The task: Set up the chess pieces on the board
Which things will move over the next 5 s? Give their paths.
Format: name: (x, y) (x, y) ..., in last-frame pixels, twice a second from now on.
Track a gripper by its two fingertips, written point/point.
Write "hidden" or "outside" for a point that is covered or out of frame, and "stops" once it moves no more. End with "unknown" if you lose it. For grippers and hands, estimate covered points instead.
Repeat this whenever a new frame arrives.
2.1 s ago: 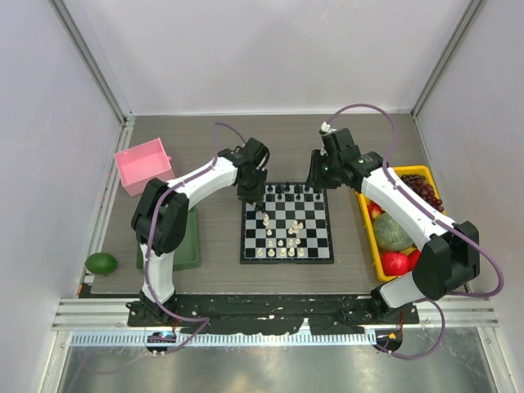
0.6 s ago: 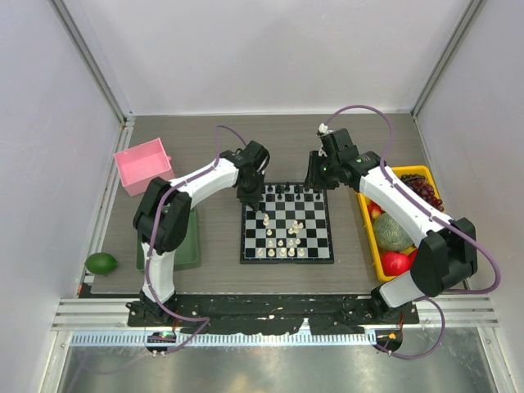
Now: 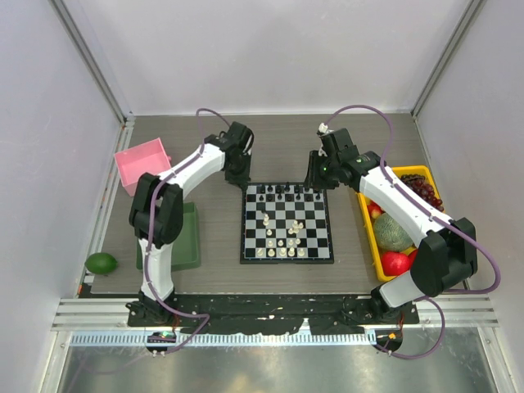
black pawn: (263, 210) (263, 210) (263, 210) (263, 210) (263, 210) (263, 210) (263, 210) (263, 210) (263, 210) (258, 206) (253, 201)
robot's left gripper: (246, 188)/(246, 188) (248, 186)/(249, 186) (251, 188)/(252, 188) (252, 186)/(253, 186) (251, 187)/(256, 187) (242, 188)/(253, 188) (252, 187)/(262, 188) (258, 202)/(267, 203) (260, 208)/(267, 209) (261, 208)/(263, 208) (250, 201)/(252, 201)

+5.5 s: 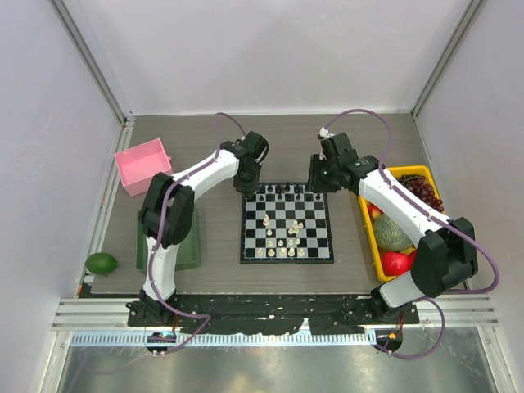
white rook: (295, 223) (295, 223) (295, 223) (295, 223) (295, 223) (295, 223) (295, 223) (295, 223) (300, 214) (319, 231) (325, 247)
robot's left gripper: (249, 195)/(251, 195) (250, 196)/(252, 196) (250, 196)/(254, 197) (247, 196)/(255, 198) (236, 188)/(248, 190) (220, 192)/(242, 195) (216, 192)/(239, 195) (214, 193)/(237, 195) stops
robot's right gripper: (307, 188)/(315, 189) (307, 188)/(315, 189) (307, 189)/(315, 189) (307, 189)/(315, 190) (302, 198)/(311, 198) (289, 217)/(299, 215) (288, 220)/(298, 219) (291, 222)/(295, 221) (294, 213)/(297, 213) (317, 221)/(320, 221) (323, 244)/(327, 244)

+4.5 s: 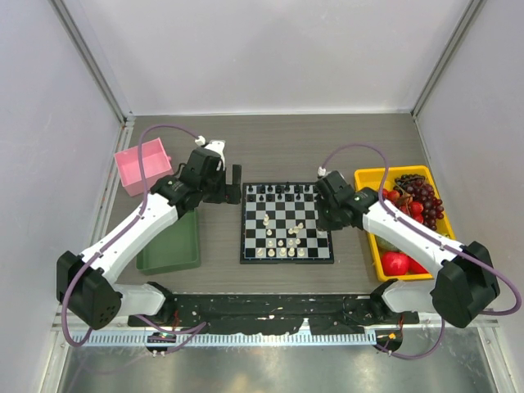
white rook: (321, 233) (325, 249) stops
robot's left gripper: (211, 192)/(240, 194) (211, 192)/(240, 194) (211, 192)/(239, 194) (209, 192)/(238, 195) (201, 194)/(231, 194) (185, 195)/(215, 192) (185, 195)/(215, 192) (184, 195)/(214, 191) (181, 193)/(211, 189) (182, 193)/(212, 188) (187, 194)/(217, 189)
robot's right gripper: (320, 228)/(323, 228) (323, 245)/(327, 245) (323, 248)/(327, 248) (319, 249)/(329, 249) (312, 230)/(325, 230) (297, 224)/(308, 223) (290, 227)/(299, 226) (289, 220)/(301, 219) (292, 196)/(319, 198) (294, 203)/(317, 211) (289, 195)/(313, 198)

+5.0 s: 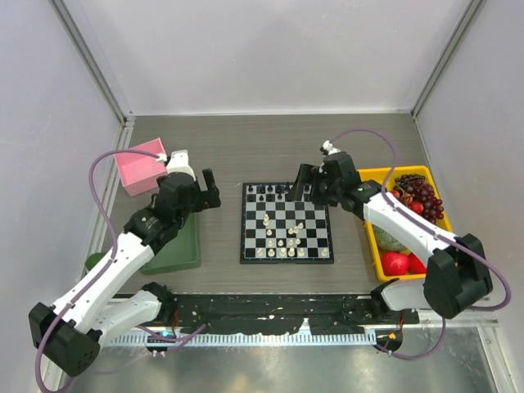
white rook: (266, 222) (266, 222) (266, 222) (266, 222) (267, 222) (267, 223) (259, 225) (249, 242) (249, 251) stops
robot's left gripper: (187, 194)/(217, 189) (189, 197)/(219, 194) (186, 201)/(216, 199) (187, 202)/(217, 201) (188, 202)/(218, 200) (188, 202)/(218, 200) (178, 199)/(208, 195) (162, 206)/(192, 196) stops
robot's right gripper: (289, 195)/(312, 199) (260, 212)/(281, 208) (261, 219)/(272, 216) (263, 221)/(271, 218) (264, 222)/(269, 220) (265, 222)/(268, 221) (258, 225)/(261, 223) (248, 241)/(251, 239) (248, 252)/(251, 250) stops

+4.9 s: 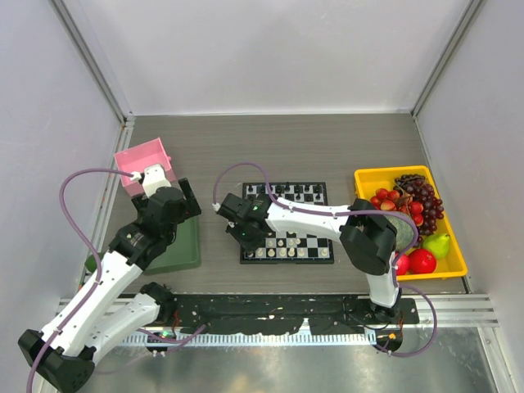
robot's right gripper: (249, 253)/(251, 251) (250, 251)/(252, 248) (249, 251)/(252, 249) (248, 253)/(251, 250) (249, 256)/(254, 251) (248, 257)/(257, 250) (254, 244)/(263, 237) (258, 253)/(266, 247) (259, 254)/(264, 250) (257, 253)/(262, 249) (256, 252)/(265, 245)

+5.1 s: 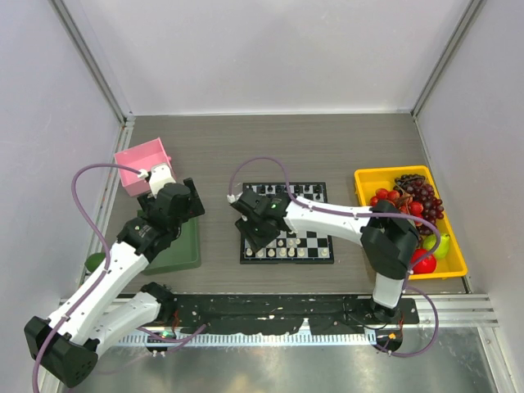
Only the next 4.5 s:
white pawn: hidden hidden hidden (266, 217) (266, 217) (266, 217) (264, 219) (256, 227) (249, 237) (250, 238)
robot's right gripper: (254, 249)/(264, 242) (263, 224)/(274, 219) (264, 230)/(274, 225) (261, 217)/(271, 213) (261, 214)/(266, 212) (263, 215)/(268, 213) (265, 215)/(267, 215) (255, 225)/(256, 224) (249, 235)/(251, 234) (249, 238)/(251, 237)

